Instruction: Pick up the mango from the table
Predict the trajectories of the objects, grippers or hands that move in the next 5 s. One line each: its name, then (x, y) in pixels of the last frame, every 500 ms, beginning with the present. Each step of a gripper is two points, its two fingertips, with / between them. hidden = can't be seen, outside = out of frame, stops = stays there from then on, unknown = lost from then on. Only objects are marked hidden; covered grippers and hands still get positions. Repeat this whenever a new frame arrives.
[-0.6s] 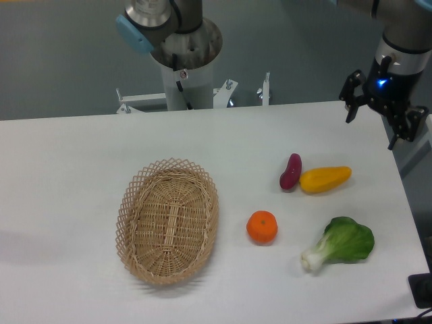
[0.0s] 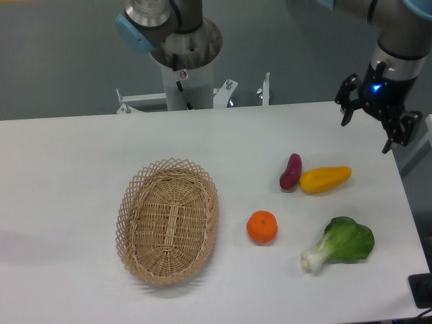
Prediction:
yellow mango: (325, 180) (325, 180) (325, 180) (325, 180) (325, 180) (325, 180) (326, 182) (320, 188) (304, 195) (270, 196) (254, 194)
gripper: (384, 150)/(346, 125) (369, 159)/(337, 132) (363, 175)/(340, 145) (367, 185)/(345, 156) (348, 185)/(328, 158) (338, 188)/(316, 164) (334, 186)/(323, 173) (341, 191)/(328, 178) (318, 200)/(301, 188) (286, 200)/(266, 189) (271, 198)/(250, 186)

